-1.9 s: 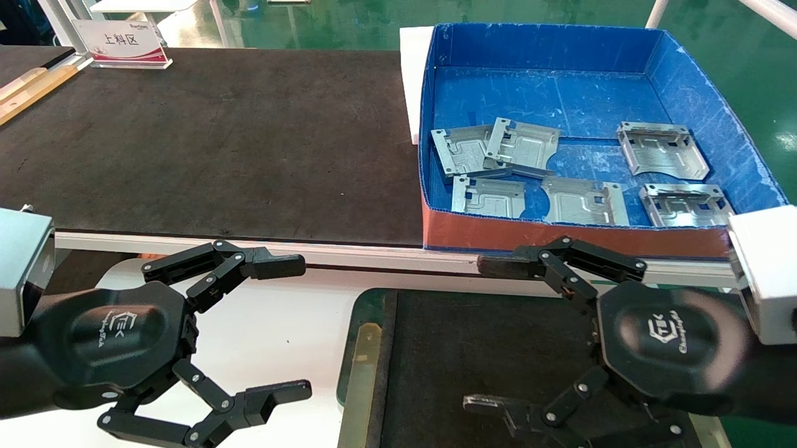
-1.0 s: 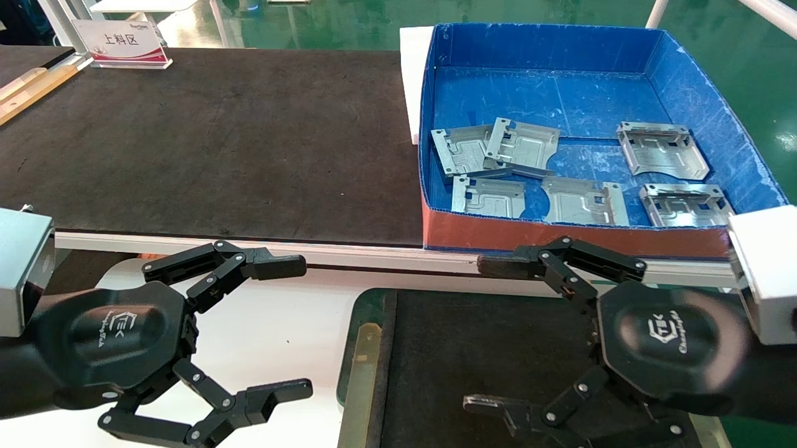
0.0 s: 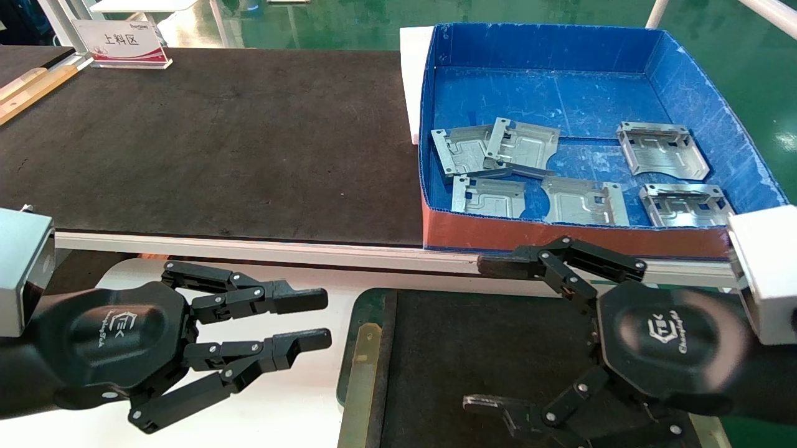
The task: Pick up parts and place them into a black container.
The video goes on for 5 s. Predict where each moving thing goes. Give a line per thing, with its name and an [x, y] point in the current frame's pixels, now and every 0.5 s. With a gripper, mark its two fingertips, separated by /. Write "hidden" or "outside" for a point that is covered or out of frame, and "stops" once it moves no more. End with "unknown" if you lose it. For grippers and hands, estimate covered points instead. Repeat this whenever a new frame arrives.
silver metal bracket: [663, 151] [663, 151] [663, 151] [663, 151] [663, 151] [663, 151] [663, 151] [663, 151] [663, 151] [661, 151] [656, 130]
robot's left gripper: [301, 337]/[298, 293] [303, 320]/[302, 308] [303, 317]/[303, 311] [303, 317]/[303, 311] [303, 317]/[303, 311] [303, 317]/[303, 311] [303, 319]/[303, 309] [301, 333]/[300, 296] [293, 358]/[290, 278] [285, 370]/[282, 269] [284, 372]/[281, 268]
robot's right gripper: [488, 382]/[495, 278] [513, 254]/[535, 187] [563, 151]/[595, 117] [592, 117]/[629, 99] [613, 132]/[653, 124] [619, 143]/[659, 141] [613, 148]/[651, 152] [606, 146]/[642, 149] [612, 148]/[637, 149] [616, 151]/[625, 152] [620, 142]/[622, 142]

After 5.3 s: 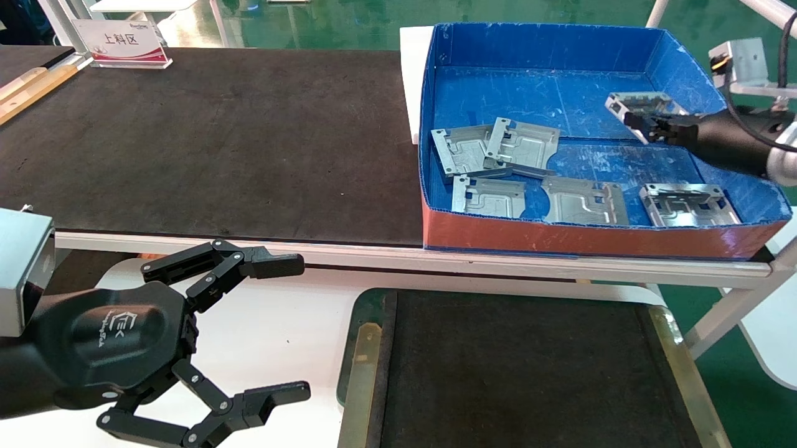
silver metal bracket: [653, 117] [631, 83] [582, 115] [522, 195] [477, 339] [467, 402] [453, 377] [441, 340] [430, 343] [427, 347] [427, 350]
robot's right gripper: [619, 124]/[621, 124] [609, 100]/[611, 99] [584, 113]/[585, 111] [536, 192]/[536, 189] [489, 358]/[489, 354] [467, 429]/[467, 425] [445, 407]/[445, 404] [433, 374]/[433, 372] [424, 373]/[424, 370] [429, 382]/[429, 379] [425, 381]/[425, 378]

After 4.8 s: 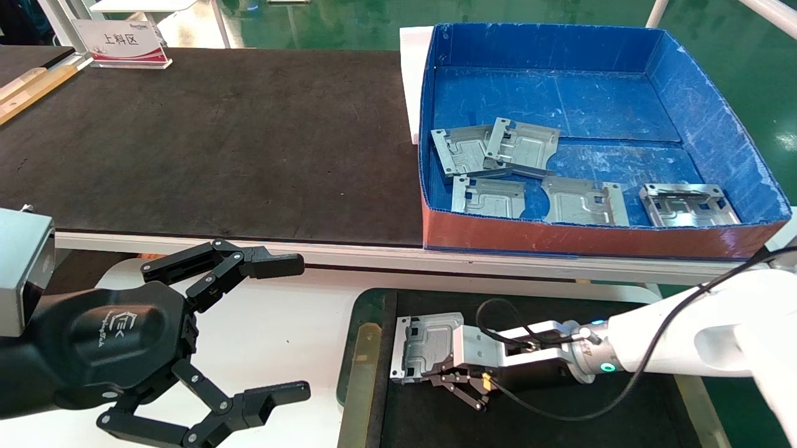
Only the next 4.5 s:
robot's right gripper: [426, 381]/[426, 379] [428, 382]/[428, 379] [437, 371]/[436, 361] [447, 334]/[447, 299] [462, 284]/[466, 218] [468, 277]/[475, 201] [466, 298]/[473, 218] [470, 324]/[477, 237] [479, 357]/[485, 261] [487, 395]/[492, 288]

